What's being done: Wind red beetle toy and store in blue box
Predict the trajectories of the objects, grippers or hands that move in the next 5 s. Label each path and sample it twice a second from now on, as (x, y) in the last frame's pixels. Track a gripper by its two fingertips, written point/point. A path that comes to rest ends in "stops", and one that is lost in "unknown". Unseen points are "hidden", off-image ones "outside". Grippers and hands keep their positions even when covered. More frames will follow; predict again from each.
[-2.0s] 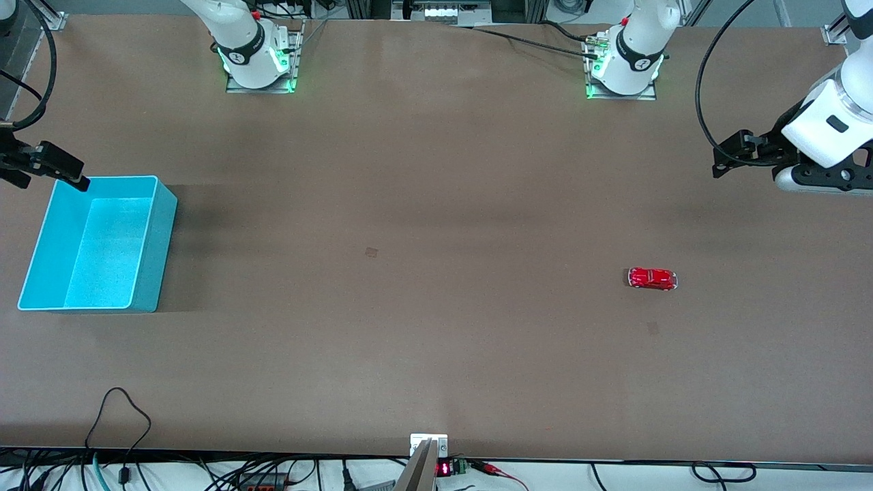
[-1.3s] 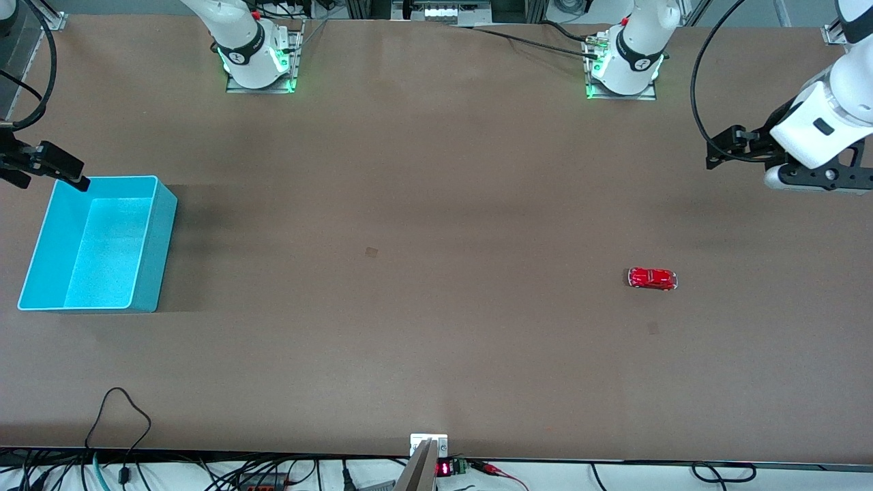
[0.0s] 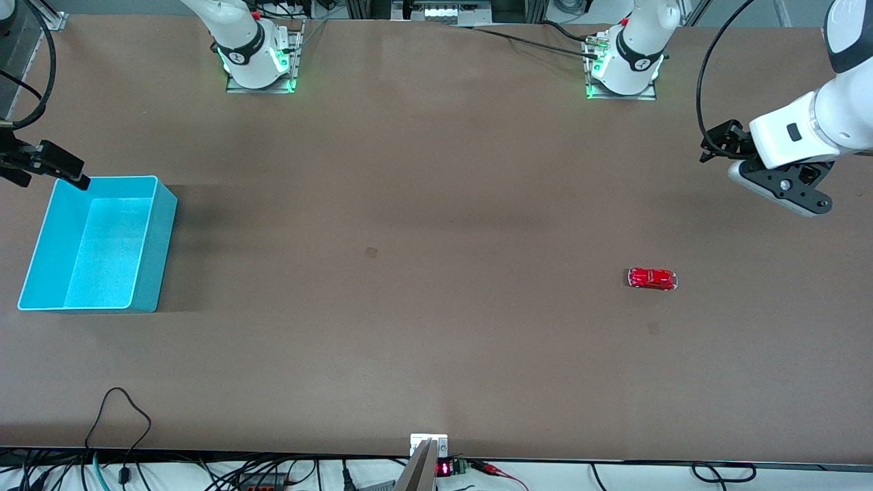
red beetle toy car: (652, 278) (652, 278) (652, 278) (652, 278) (652, 278) (652, 278) (652, 278) (654, 279) (655, 279) (659, 280) (680, 280)
robot's left gripper: (705, 158)/(753, 181) (709, 171)/(741, 209) (696, 217)/(709, 260) (676, 242)/(683, 281) (659, 254)/(665, 289) (654, 258)/(658, 287) (654, 263)/(657, 289) (655, 269)/(657, 288) (655, 270)/(657, 286) (659, 271)/(660, 286) (685, 270)/(688, 286)

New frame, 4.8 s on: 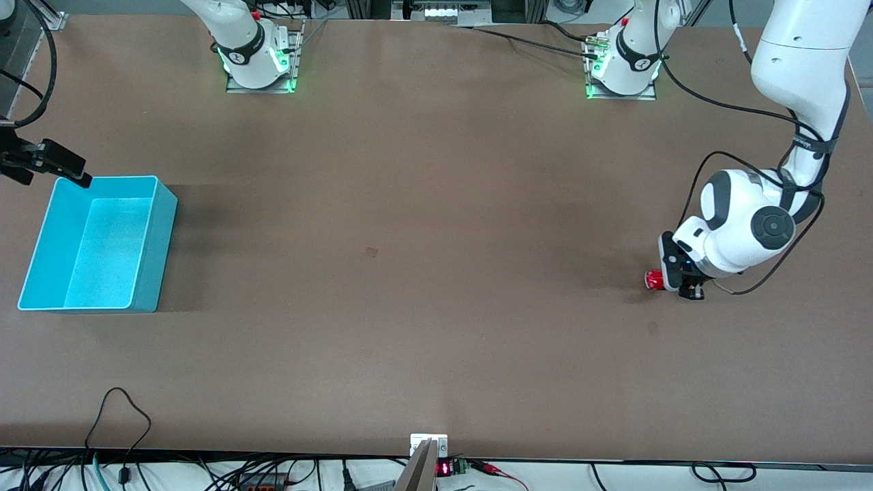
red beetle toy car: (670, 280) (693, 280) (708, 279) (721, 278) (723, 277) (679, 279) (541, 282) (342, 286) (205, 289) (188, 289) (188, 289)
robot's left gripper: (671, 271)/(674, 286) (695, 270)/(698, 285) (712, 269)/(715, 285) (725, 268)/(729, 283) (729, 268)/(733, 283) (729, 258)/(736, 291) (738, 256)/(746, 292) (758, 242)/(768, 280) (761, 244)/(770, 284) (757, 236)/(770, 277) (749, 210)/(780, 247)

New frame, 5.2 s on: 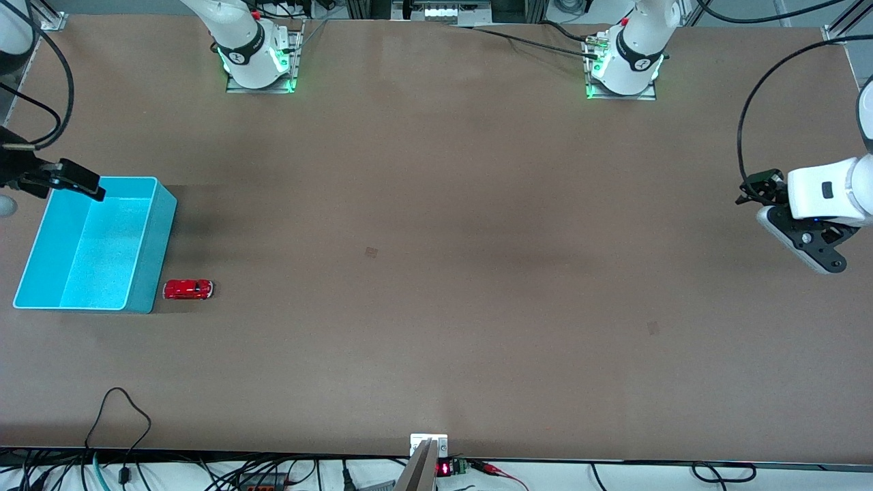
red beetle toy car: (188, 289) (188, 289) (188, 289) (188, 289) (188, 289) (188, 289) (188, 289) (188, 289) (177, 294) (163, 300) (149, 307)
robot's left gripper: (742, 201)/(781, 234) (712, 183)/(762, 204) (722, 202)/(775, 207) (730, 182)/(784, 183) (724, 180)/(779, 182) (725, 180)/(779, 182) (718, 175)/(773, 178) stops
robot's right gripper: (48, 193)/(100, 195) (93, 218)/(142, 217) (111, 242)/(158, 239) (118, 282)/(156, 256) (151, 294)/(170, 258) (166, 304)/(179, 267) (177, 306)/(186, 270) (184, 302)/(193, 267) (190, 298)/(196, 275) (196, 309)/(202, 292) (153, 318)/(170, 303)

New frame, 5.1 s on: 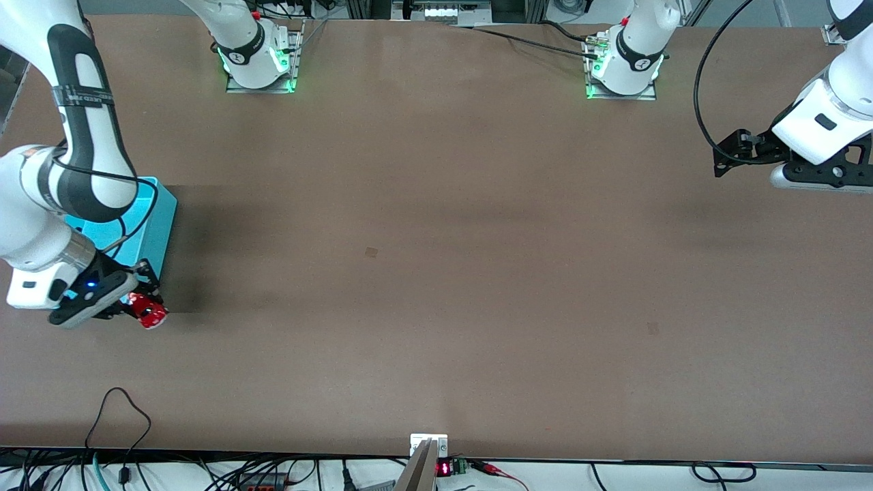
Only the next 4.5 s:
red beetle toy car: (145, 308) (129, 286) (114, 264) (109, 253) (118, 258) stops
robot's right gripper: (140, 314)/(159, 301) (77, 279)/(96, 273) (84, 253)/(100, 253) (104, 253)/(120, 254) (113, 261)/(129, 262) (105, 264)/(136, 264) (61, 262)/(103, 259) (27, 242)/(77, 240) (12, 188)/(62, 192) (20, 174)/(73, 179)

